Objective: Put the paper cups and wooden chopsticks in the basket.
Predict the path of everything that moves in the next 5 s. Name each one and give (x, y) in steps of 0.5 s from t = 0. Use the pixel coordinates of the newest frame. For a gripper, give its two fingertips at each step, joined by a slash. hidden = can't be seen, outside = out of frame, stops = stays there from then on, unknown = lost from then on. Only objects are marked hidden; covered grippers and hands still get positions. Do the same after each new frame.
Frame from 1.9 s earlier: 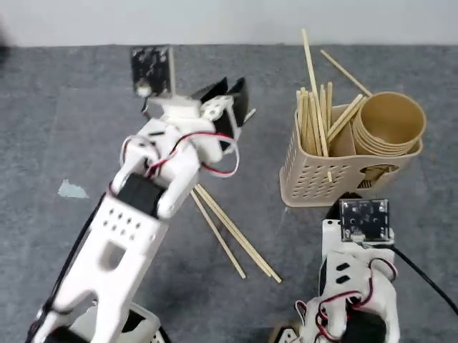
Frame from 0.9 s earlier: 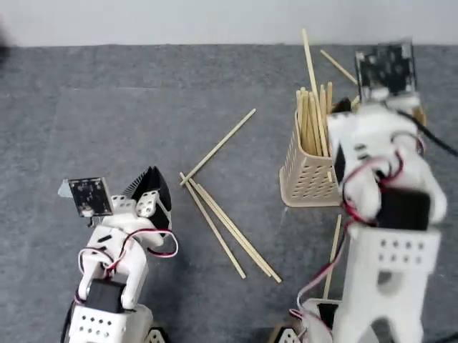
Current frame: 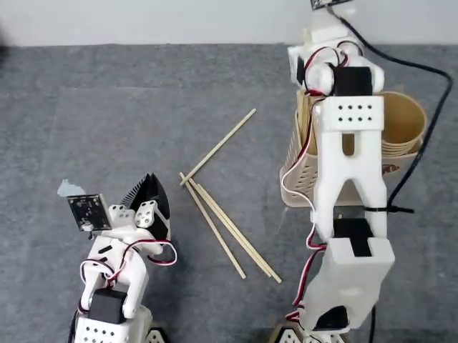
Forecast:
beige perforated basket: (346, 157) (346, 159) (344, 193) (342, 221) (341, 225) stops
stack of brown paper cups: (389, 126) (389, 129) (376, 214) (364, 283) (361, 286) stops
bundle of wooden chopsticks: (318, 131) (318, 134) (305, 210) (295, 271) (296, 273) stops
single wooden chopstick: (318, 105) (325, 107) hidden hidden (312, 293) stops
left gripper: (148, 174)/(153, 174) (149, 175)/(153, 174) (149, 175)/(153, 174) (149, 175)/(153, 174) (149, 175)/(153, 174) (150, 177)/(155, 176) (180, 201)/(195, 210) (226, 250)/(263, 281) (251, 273)/(279, 309) (253, 260)/(277, 287) (253, 255)/(277, 277)
right gripper: (329, 89)/(351, 86) (342, 98)/(361, 93) (349, 95)/(367, 89) (355, 94)/(372, 88) (356, 102)/(374, 96) (364, 131)/(382, 125) (369, 147)/(387, 140) stops

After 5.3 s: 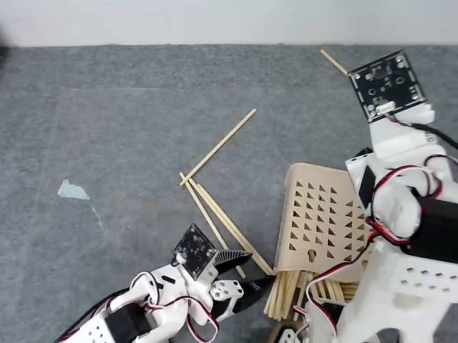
beige perforated basket: (341, 226) (341, 226) (341, 225) (343, 220) (344, 210) (337, 192) (340, 171) (343, 155) stops
stack of brown paper cups: (361, 286) (361, 286) (360, 285) (354, 281) (350, 264) (365, 209) (375, 169) (384, 136) (386, 131) stops
bundle of wooden chopsticks: (297, 274) (297, 274) (297, 274) (299, 264) (303, 244) (312, 202) (317, 163) (319, 130) (318, 124) stops
single wooden chopstick: (312, 293) (312, 293) (312, 292) (311, 283) (315, 250) (333, 163) (338, 129) (343, 103) stops
left gripper: (253, 254)/(276, 276) (250, 254)/(276, 276) (270, 253)/(292, 272) (281, 244)/(296, 258) (286, 223)/(293, 230) (293, 175)/(299, 178) (313, 133)/(322, 132) (326, 97)/(338, 97) (310, 80)/(323, 82) (245, 95)/(271, 91) (164, 129)/(203, 117)
right gripper: (368, 149)/(386, 142) (366, 149)/(385, 142) (366, 148)/(385, 142) (370, 148)/(389, 142) (383, 148)/(401, 144) (414, 147)/(432, 145) outside outside outside (386, 202)/(404, 199) (362, 196)/(380, 193)

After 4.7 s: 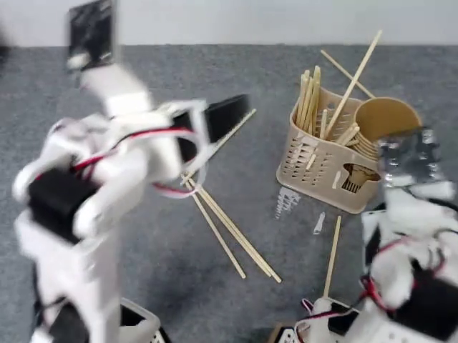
beige perforated basket: (343, 153) (343, 153) (343, 153) (343, 153) (343, 153) (343, 153) (344, 152) (344, 150) (345, 147) stops
stack of brown paper cups: (386, 131) (386, 131) (386, 131) (386, 131) (386, 131) (386, 131) (386, 131) (386, 127) (386, 123) stops
single wooden chopstick: (344, 100) (344, 100) (344, 100) (344, 100) (344, 100) (345, 100) (345, 100) (344, 97) (342, 93) stops
left gripper: (215, 104)/(248, 96) (130, 146)/(172, 130) (137, 172)/(175, 158) (134, 176)/(172, 163) (133, 179)/(170, 167) stops
right gripper: (386, 202)/(404, 199) (346, 193)/(364, 189) (347, 149)/(368, 147) (354, 119)/(375, 120) (360, 96)/(382, 98) (361, 98)/(385, 101) (360, 99)/(383, 102) (362, 90)/(383, 93) (364, 81)/(383, 84) (364, 74)/(383, 76) (365, 71)/(384, 74)

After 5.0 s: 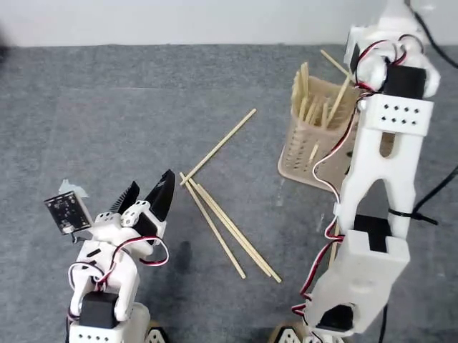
right gripper: (365, 71)/(384, 74) (361, 74)/(381, 77) (350, 81)/(370, 83) (353, 82)/(373, 85) (356, 83)/(375, 86) (357, 86)/(376, 88) (356, 89)/(375, 92) (355, 90)/(374, 93) (356, 84)/(375, 87) (351, 84)/(370, 87) (347, 88)/(366, 90)

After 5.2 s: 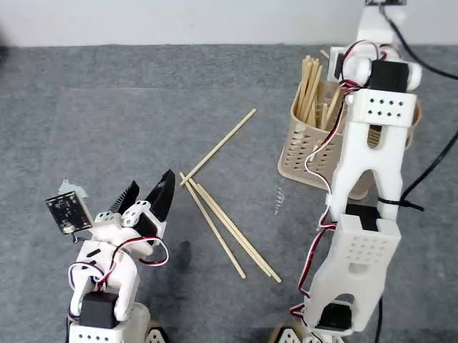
right gripper: (347, 89)/(366, 91) (348, 90)/(366, 92) (350, 91)/(367, 93) (351, 89)/(368, 91) (352, 87)/(370, 90) (367, 85)/(385, 88) (390, 82)/(409, 87) (369, 81)/(388, 84) (356, 77)/(374, 80) (353, 75)/(371, 78) (353, 72)/(371, 75)

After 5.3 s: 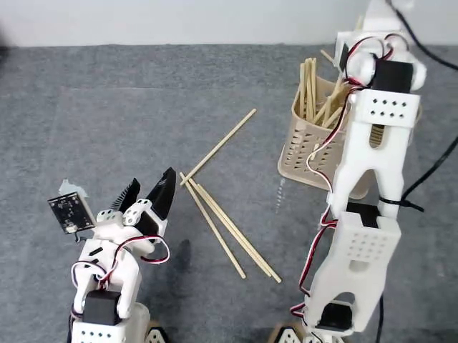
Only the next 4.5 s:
beige perforated basket: (346, 142) (346, 142) (346, 142) (346, 142) (346, 141) (346, 140) (348, 131) (350, 127) (351, 114) (351, 101)
stack of brown paper cups: (386, 117) (386, 117) (386, 117) (386, 116) (386, 115) (386, 111) (387, 101) (388, 94) (389, 84) (388, 74)
bundle of wooden chopsticks: (317, 114) (317, 114) (317, 114) (317, 114) (317, 113) (318, 111) (319, 104) (320, 99) (320, 89) (320, 80)
single wooden chopstick: (337, 87) (338, 87) (338, 87) (338, 87) (338, 86) (338, 84) (340, 75) (341, 70) (342, 60) (343, 52)
right gripper: (353, 70)/(371, 73) (351, 76)/(369, 78) (349, 82)/(367, 84) (350, 80)/(365, 82) (352, 76)/(364, 78) (353, 73)/(362, 74) (354, 63)/(362, 64) (355, 55)/(362, 57) (351, 20)/(361, 21) (353, 9)/(363, 11)

